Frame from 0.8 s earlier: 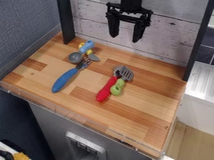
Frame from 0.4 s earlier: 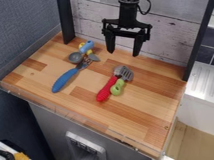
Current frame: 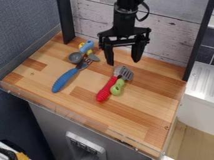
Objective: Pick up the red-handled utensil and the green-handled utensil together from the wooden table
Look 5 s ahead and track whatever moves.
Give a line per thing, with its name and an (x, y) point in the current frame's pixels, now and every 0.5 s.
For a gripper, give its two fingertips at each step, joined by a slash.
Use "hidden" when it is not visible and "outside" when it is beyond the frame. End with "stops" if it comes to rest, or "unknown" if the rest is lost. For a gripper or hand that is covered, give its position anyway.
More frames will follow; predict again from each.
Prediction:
red-handled spoon: (109, 85) (109, 85) (109, 85) (105, 83) (105, 83) (107, 85) (110, 81) (108, 56) (97, 38) (76, 16) (62, 20)
green-handled spatula: (122, 80) (122, 80) (122, 80) (117, 77) (115, 75) (114, 76) (118, 72) (122, 48) (110, 29) (84, 9) (67, 6)
black robot gripper: (111, 65)/(136, 62) (107, 77)/(132, 73) (102, 86)/(126, 85) (98, 92)/(122, 91) (100, 93)/(120, 92) (102, 95)/(120, 94) (101, 89)/(119, 92) (100, 61)/(117, 70) (89, 43)/(106, 50) (65, 21)/(81, 27) (55, 18)/(67, 21)

